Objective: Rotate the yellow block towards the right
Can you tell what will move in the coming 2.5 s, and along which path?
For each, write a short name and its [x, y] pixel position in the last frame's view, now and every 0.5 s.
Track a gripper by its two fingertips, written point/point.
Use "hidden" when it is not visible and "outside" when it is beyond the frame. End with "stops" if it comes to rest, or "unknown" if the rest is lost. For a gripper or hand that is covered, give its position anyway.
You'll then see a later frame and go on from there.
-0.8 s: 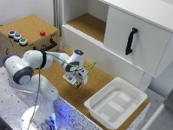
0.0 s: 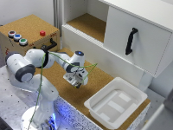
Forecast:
yellow block: [77, 86] [77, 82] [75, 78] [74, 78] [75, 79] [76, 80]
gripper: [79, 84]/[75, 81] [79, 80]/[76, 79] [77, 77]/[74, 75] [77, 77]/[74, 75] [75, 78]/[75, 75] [76, 80]/[78, 77]

